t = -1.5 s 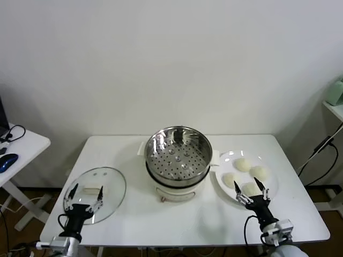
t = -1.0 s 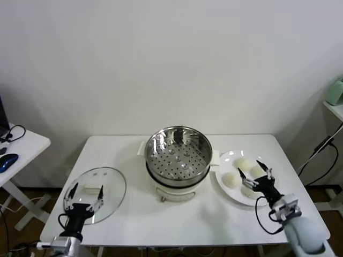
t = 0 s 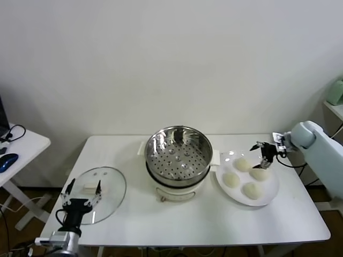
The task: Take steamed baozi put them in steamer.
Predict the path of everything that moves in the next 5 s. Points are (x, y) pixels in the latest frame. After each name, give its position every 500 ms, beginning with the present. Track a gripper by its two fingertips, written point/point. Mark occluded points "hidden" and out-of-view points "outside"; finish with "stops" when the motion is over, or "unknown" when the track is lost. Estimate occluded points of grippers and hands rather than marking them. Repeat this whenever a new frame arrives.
white baozi: (243, 164) (243, 164) (243, 164) (243, 164) (242, 163) (239, 149) (219, 126) (192, 129) (179, 139) (178, 145) (180, 143)
robot's left gripper: (73, 181)/(98, 182) (71, 181)/(96, 182) (70, 182)/(95, 182) (69, 182)/(94, 183) (68, 183)/(93, 183) (66, 184)/(91, 184) (65, 183)/(91, 183) (66, 182)/(92, 182) (63, 183)/(89, 182) (59, 185)/(86, 183) (59, 186)/(85, 183)
robot's right gripper: (250, 153)/(252, 170) (245, 155)/(250, 172) (242, 156)/(246, 172) (241, 159)/(245, 173) (242, 158)/(246, 170) (235, 142)/(240, 154) (209, 118)/(220, 129) (180, 129)/(195, 134) (171, 140)/(185, 142) (171, 145)/(185, 147) (170, 144)/(189, 146)

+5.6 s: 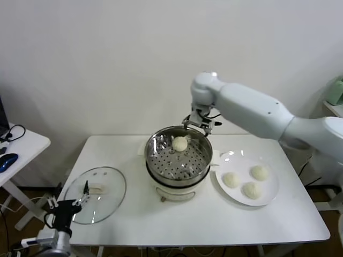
white baozi: (231, 180) (231, 180) (231, 180) (231, 180) (231, 180) (230, 170) (229, 158) (223, 142) (200, 130) (175, 145) (170, 152)
robot's left gripper: (59, 185)/(85, 183) (58, 185)/(84, 182) (58, 188)/(84, 185) (56, 189)/(82, 185) (56, 190)/(82, 186) (56, 190)/(82, 186) (57, 189)/(83, 185) (61, 188)/(86, 184) (65, 183)/(91, 180) stops
robot's right gripper: (191, 131)/(209, 141) (222, 138)/(232, 154) (227, 160)/(234, 176) (229, 171)/(235, 188) (229, 172)/(235, 189) (229, 173)/(234, 187) (229, 162)/(234, 177) (224, 130)/(227, 145) (197, 123)/(200, 138) (171, 142)/(174, 158) (164, 151)/(167, 165)

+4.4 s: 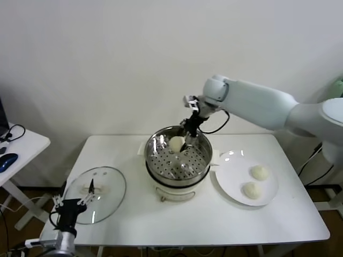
white baozi: (176, 144) (171, 151) (166, 157) (164, 160) stops
white baozi: (252, 190) (252, 190) (252, 190) (252, 190) (252, 190) (252, 190) (252, 190) (252, 190) (252, 190) (252, 190) (245, 172)
robot's left gripper: (64, 183)/(90, 181) (65, 183)/(91, 181) (65, 183)/(91, 180) (65, 184)/(91, 181) (65, 183)/(91, 181) (66, 182)/(92, 180) (63, 186)/(89, 183) (61, 188)/(88, 186) (61, 191)/(88, 189) stops
robot's right gripper: (174, 139)/(178, 155) (164, 149)/(167, 164) (162, 153)/(166, 168) (162, 152)/(167, 168) (174, 145)/(181, 161) (212, 142)/(222, 159) (244, 158)/(254, 175) (251, 174)/(261, 192) (250, 181)/(259, 199) (247, 183)/(256, 200) (247, 184)/(254, 199)

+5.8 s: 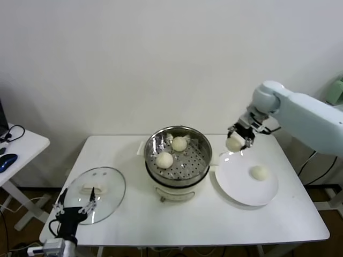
white baozi: (234, 143) (204, 140) (186, 157) (184, 165) (182, 170) stops
robot's right gripper: (227, 140)/(239, 152) (195, 140)/(212, 146) (177, 160)/(195, 161) (172, 170)/(190, 169) (173, 173)/(190, 172) (170, 175)/(191, 173) (172, 165)/(193, 164) (199, 144)/(217, 155) (241, 141)/(252, 157) (255, 155)/(265, 171) (257, 162)/(265, 179)

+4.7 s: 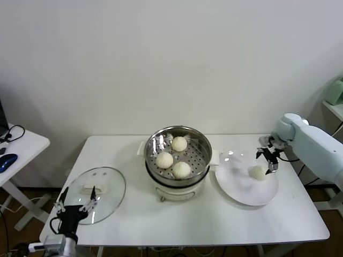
white baozi: (259, 172) (259, 172) (260, 172) (260, 172) (249, 157) (239, 141) (222, 133) (197, 138) (193, 144) (194, 149) (196, 154)
robot's left gripper: (66, 190)/(92, 188) (66, 190)/(92, 189) (65, 192)/(91, 190) (66, 190)/(92, 189) (65, 190)/(91, 189) (66, 190)/(92, 188) (69, 189)/(95, 187) (73, 185)/(99, 185) (74, 181)/(101, 180) stops
robot's right gripper: (256, 159)/(265, 176) (258, 163)/(265, 180) (258, 165)/(264, 181) (258, 167)/(263, 182) (259, 164)/(263, 178) (249, 148)/(253, 161) (225, 120)/(227, 134) (196, 127)/(198, 141) (192, 144)/(195, 158) (194, 148)/(197, 162) (195, 148)/(198, 162)

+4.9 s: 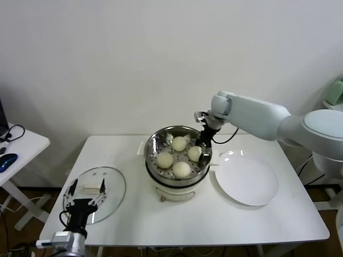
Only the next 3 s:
robot's left gripper: (75, 182)/(101, 181) (76, 181)/(102, 180) (73, 181)/(99, 180) (67, 179)/(94, 177) (64, 175)/(91, 174) (65, 171)/(92, 170) (66, 170)/(92, 168)
robot's right gripper: (195, 148)/(199, 162) (192, 144)/(196, 160) (187, 129)/(191, 146) (189, 111)/(188, 129) (201, 105)/(193, 122) (219, 115)/(203, 127) (239, 144)/(219, 149)

